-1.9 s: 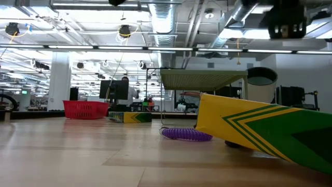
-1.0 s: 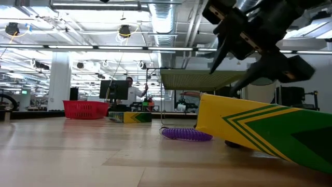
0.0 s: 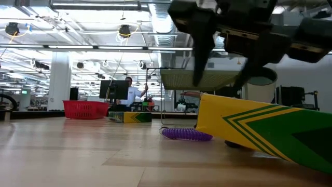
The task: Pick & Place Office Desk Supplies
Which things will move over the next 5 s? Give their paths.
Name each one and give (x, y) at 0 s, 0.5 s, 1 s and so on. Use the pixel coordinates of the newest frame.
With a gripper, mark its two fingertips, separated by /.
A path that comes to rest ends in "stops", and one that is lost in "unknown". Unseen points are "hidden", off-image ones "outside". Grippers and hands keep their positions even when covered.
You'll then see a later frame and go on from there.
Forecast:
yellow and green crayon box: (270, 132) (270, 132) (270, 132) (272, 134) (275, 140) (274, 142) stops
small black office item: (237, 141) (237, 141) (237, 141) (237, 141) hidden (186, 30) hidden hidden hidden hidden (112, 43)
red-handled scissors: (197, 95) (197, 95) (197, 95) (202, 101) (209, 114) (209, 119) stops
robot's left gripper: outside outside outside outside outside outside outside outside outside outside (113, 49)/(113, 49)
robot's right gripper: (201, 86)/(233, 98) (238, 98)/(274, 105) (224, 128)/(261, 138) (243, 136)/(251, 138) (222, 85)/(223, 85) (177, 9)/(177, 9) outside outside outside outside outside

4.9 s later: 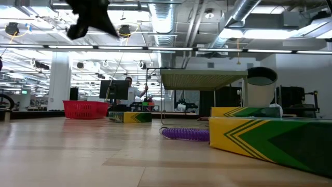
small black office item: (114, 34) (105, 79) (89, 95) (89, 88) (90, 84) (89, 94) hidden hidden hidden hidden hidden
robot's left gripper: (117, 37)/(117, 37) (104, 82)/(104, 82) (88, 96)/(89, 96) (85, 88)/(93, 87) (85, 86)/(97, 84) (83, 95)/(94, 95) (80, 92)/(91, 92) (99, 51)/(104, 40) (100, 32)/(103, 20) (104, 32)/(107, 19) (105, 31)/(108, 19)
robot's right gripper: outside outside outside outside outside outside outside (185, 12)/(214, 23) (200, 74)/(230, 81) (206, 112)/(227, 118) (220, 115)/(243, 119)

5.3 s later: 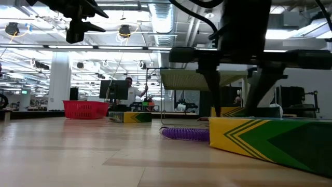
yellow and green crayon box: (245, 115) (245, 115) (245, 115) (252, 111) (260, 115) stops
small black office item: hidden hidden hidden hidden (283, 78) (246, 44) hidden hidden hidden hidden hidden
robot's left gripper: (105, 32)/(108, 19) (106, 30)/(109, 18) (107, 28)/(110, 16) (107, 28)/(109, 16) (107, 28)/(109, 16) (109, 26)/(111, 13) outside outside outside outside outside
robot's right gripper: (224, 116)/(248, 120) (224, 129)/(248, 134) (236, 130)/(243, 131) (252, 126)/(253, 126) (293, 77)/(293, 77) (297, 45)/(297, 45) outside outside outside outside outside

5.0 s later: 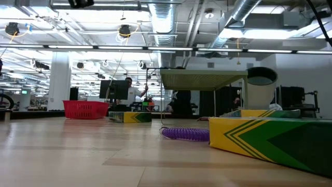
small black office item: hidden (87, 48) (89, 75) (88, 89) hidden hidden hidden hidden hidden hidden hidden
robot's left gripper: outside (89, 46)/(89, 46) (96, 85)/(96, 85) (91, 89)/(95, 89) (89, 82)/(99, 79) (114, 61)/(119, 51) outside (118, 5)/outside (120, 7)/outside outside outside
robot's right gripper: outside outside outside outside outside outside (168, 19)/(198, 29) (186, 56)/(218, 61) (146, 70)/(173, 80) outside outside

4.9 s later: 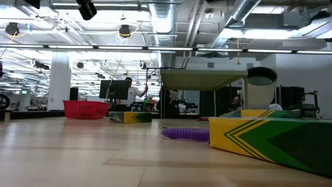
robot's left gripper: outside outside outside outside outside outside (122, 5)/outside outside outside (109, 21)/(105, 1) (114, 51)/(110, 29)
robot's right gripper: outside/(159, 7) outside outside outside outside (296, 59)/(283, 59) (269, 44)/(265, 51) outside/(273, 0) (283, 8)/(266, 25) (256, 93)/(256, 86) (255, 117)/(252, 103)

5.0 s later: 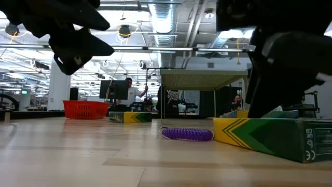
yellow and green crayon box: (259, 118) (259, 118) (259, 118) (259, 116) hidden hidden (254, 124) stops
red-handled scissors: (215, 119) (215, 119) (215, 119) (216, 116) (213, 117) (209, 119) (206, 119) stops
robot's left gripper: (114, 51)/(110, 29) (117, 53)/(113, 30) (117, 53)/(113, 30) (118, 53)/(114, 30) (118, 52)/(114, 29) (118, 52)/(114, 29) (118, 52)/(114, 29) (116, 52)/(112, 28) (92, 41)/(84, 14) (109, 18)/outside (151, 64)/(159, 47)
robot's right gripper: (255, 117)/(252, 103) (321, 95)/(307, 99) (252, 77)/(251, 69) (255, 119)/(252, 104) (252, 131)/(251, 114) (247, 128)/(246, 112) (241, 116)/(241, 108) (201, 90)/(210, 90) (188, 54)/(201, 60) outside outside

